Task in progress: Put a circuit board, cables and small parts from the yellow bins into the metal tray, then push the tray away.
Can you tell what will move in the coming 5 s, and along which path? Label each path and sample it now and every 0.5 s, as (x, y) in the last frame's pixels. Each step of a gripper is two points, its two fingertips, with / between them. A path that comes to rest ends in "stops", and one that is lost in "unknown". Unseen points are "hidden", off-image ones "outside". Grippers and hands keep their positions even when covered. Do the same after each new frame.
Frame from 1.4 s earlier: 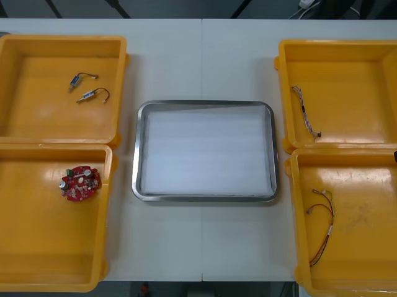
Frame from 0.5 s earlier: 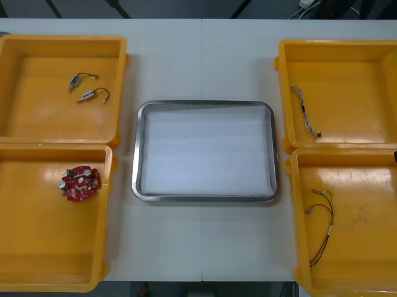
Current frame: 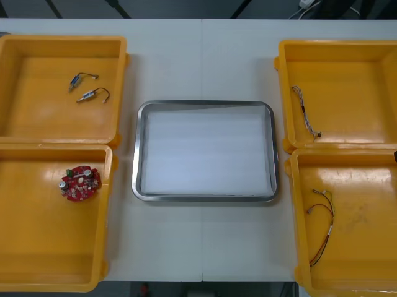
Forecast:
left gripper: outside outside outside outside outside outside outside (11, 160)/(3, 144) (25, 165)/(17, 148) (41, 172)/(35, 156) (57, 179)/(53, 164)
right gripper: (395, 157)/(396, 140) (395, 157)/(396, 140) (395, 157)/(396, 140) (395, 157)/(396, 140) (395, 157)/(396, 140) (393, 160)/(396, 143) (386, 180)/(396, 158) (360, 197)/(373, 175) (333, 209)/(345, 190) (325, 218)/(337, 201) (318, 226)/(329, 212)

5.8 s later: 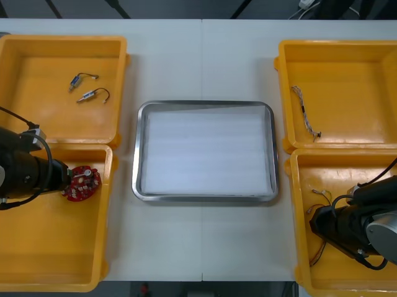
red circuit board: (80, 183) (80, 183) (80, 183) (76, 183) (66, 177) (55, 171) (39, 149) (38, 127) (79, 121) (105, 130) (130, 138)
red, black and yellow cable: (323, 226) (323, 224) (335, 223) (351, 212) (351, 194) (352, 176) (356, 172) stops
left gripper: (69, 186)/(67, 171) (69, 186)/(67, 173) (68, 187)/(68, 177) (65, 186)/(65, 177) (54, 179)/(55, 169) (43, 171)/(45, 161) (25, 147)/(26, 136) (20, 127)/(22, 114) (67, 123)/(69, 111) (94, 130)/(96, 119) (120, 138)/(122, 128)
right gripper: (313, 228)/(326, 219) (319, 226)/(325, 221) (334, 222)/(340, 217) (353, 205)/(357, 198) (358, 189)/(360, 182) (362, 173)/(363, 165) (366, 167)/(367, 160) stops

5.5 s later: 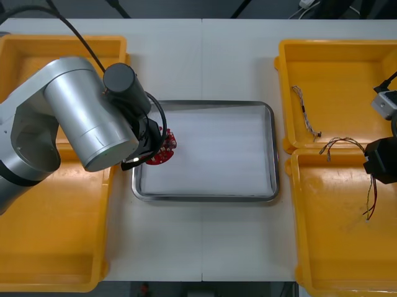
red circuit board: (156, 146) (166, 158) (170, 165) (171, 168) stops
red, black and yellow cable: (356, 171) (356, 171) (356, 171) (356, 171) (356, 171) (356, 171) (341, 164) (299, 156) (264, 160) (239, 173) (228, 175)
left gripper: (147, 146)/(149, 137) (157, 158)/(159, 150) (161, 166)/(163, 156) (161, 170)/(164, 157) (153, 158)/(156, 143) (140, 135)/(144, 117) (86, 82)/(84, 59) outside outside (56, 37)/(51, 24) (64, 52)/(62, 39)
right gripper: (367, 166)/(367, 159) (367, 166)/(367, 159) (367, 166)/(367, 159) (367, 166)/(367, 159) (367, 166)/(367, 159) (367, 166)/(367, 159) (348, 161)/(347, 153) (304, 154)/(303, 146) (268, 160)/(267, 153) (241, 176)/(241, 169) (228, 180)/(229, 170)

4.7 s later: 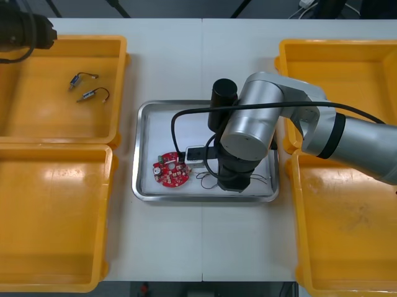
red, black and yellow cable: (229, 179) (228, 172) stops
small blue solenoid with wire: (81, 80) (81, 80) (81, 80) (81, 80) (81, 80) (81, 80) (81, 79) (76, 74) (69, 67) (62, 60) (66, 58)
left gripper: (56, 37)/(51, 24) (70, 62)/(68, 49) (77, 76)/(77, 63) (80, 83)/(80, 70) (81, 86)/(81, 73) (81, 87)/(81, 75) (80, 84)/(79, 75) (76, 78)/(74, 71) (69, 71)/(67, 62) (62, 63)/(60, 54) (68, 60)/(66, 51)
right gripper: (230, 182)/(230, 175) (227, 178)/(227, 166) (236, 161)/(236, 144) (254, 135)/(253, 114) (280, 116)/(282, 93) (313, 103)/(319, 78) (321, 95)/(325, 70) (319, 95)/(322, 73) (310, 102)/(313, 82) (301, 109)/(303, 92) (300, 114)/(303, 100)

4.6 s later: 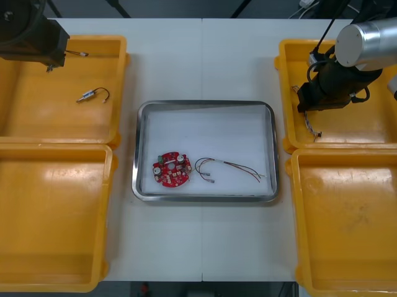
grey twisted cable: (305, 113) (305, 113) (306, 113) (308, 110) (315, 105) (323, 100) (331, 94) (335, 97) (336, 99) (334, 99) (314, 105)
small blue solenoid with wire: (61, 58) (67, 58) (112, 64) hidden hidden hidden hidden hidden hidden (178, 132) (178, 132)
left gripper: (60, 61)/(59, 53) (70, 60)/(68, 51) (114, 66)/(112, 58) (143, 104)/(146, 98) (155, 118)/(159, 112) (162, 125)/(167, 121) (169, 132)/(175, 129) (169, 134)/(180, 131) (169, 131)/(183, 126) (151, 108)/(165, 98) (118, 84)/(124, 76)
right gripper: (300, 110)/(301, 94) (300, 115)/(304, 101) (303, 111)/(306, 105) (304, 106)/(306, 100) (312, 102)/(315, 96) (322, 98)/(325, 91) (332, 94)/(335, 87) (336, 97)/(338, 89) (337, 98)/(339, 91) (335, 98)/(337, 91) (316, 106)/(318, 98)

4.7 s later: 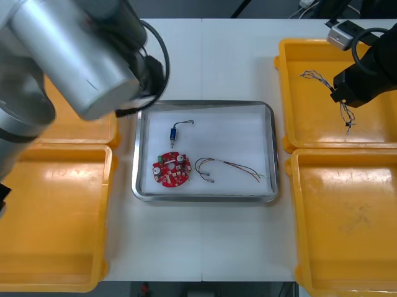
grey twisted cable: (332, 98) (302, 110) (271, 121) (243, 131) (228, 135) stops
small blue solenoid with wire: hidden hidden hidden (92, 95) (92, 95) (92, 95) (92, 95) (92, 95) (93, 95) (94, 95) (78, 83)
left gripper: (138, 94)/(152, 82) (105, 77)/(105, 72) (72, 60)/(59, 61) (49, 52)/(25, 58) (65, 78)/(42, 83) (81, 93)/(66, 101) (92, 98)/(79, 108) (92, 97)/(83, 107) (91, 96)/(86, 104) (91, 96)/(87, 103) (77, 84)/(72, 91)
right gripper: (334, 98)/(336, 90) (305, 111)/(307, 104) (276, 124)/(277, 117) (248, 136)/(249, 129) (230, 141)/(230, 132) (230, 140)/(231, 126) (249, 120)/(247, 103) (287, 107)/(289, 85) (328, 121)/(333, 99) (359, 134)/(368, 112) (362, 143)/(373, 122)

